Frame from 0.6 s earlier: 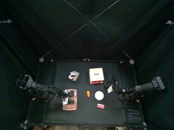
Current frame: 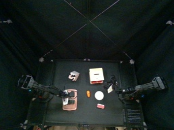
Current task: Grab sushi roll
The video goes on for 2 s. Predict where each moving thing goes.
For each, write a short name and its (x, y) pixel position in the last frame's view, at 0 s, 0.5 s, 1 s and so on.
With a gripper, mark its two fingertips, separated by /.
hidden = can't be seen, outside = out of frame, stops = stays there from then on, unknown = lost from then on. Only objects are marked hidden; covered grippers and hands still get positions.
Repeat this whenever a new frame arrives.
left gripper: (71, 101)/(71, 96) (72, 102)/(71, 97) (72, 103)/(72, 98) stops

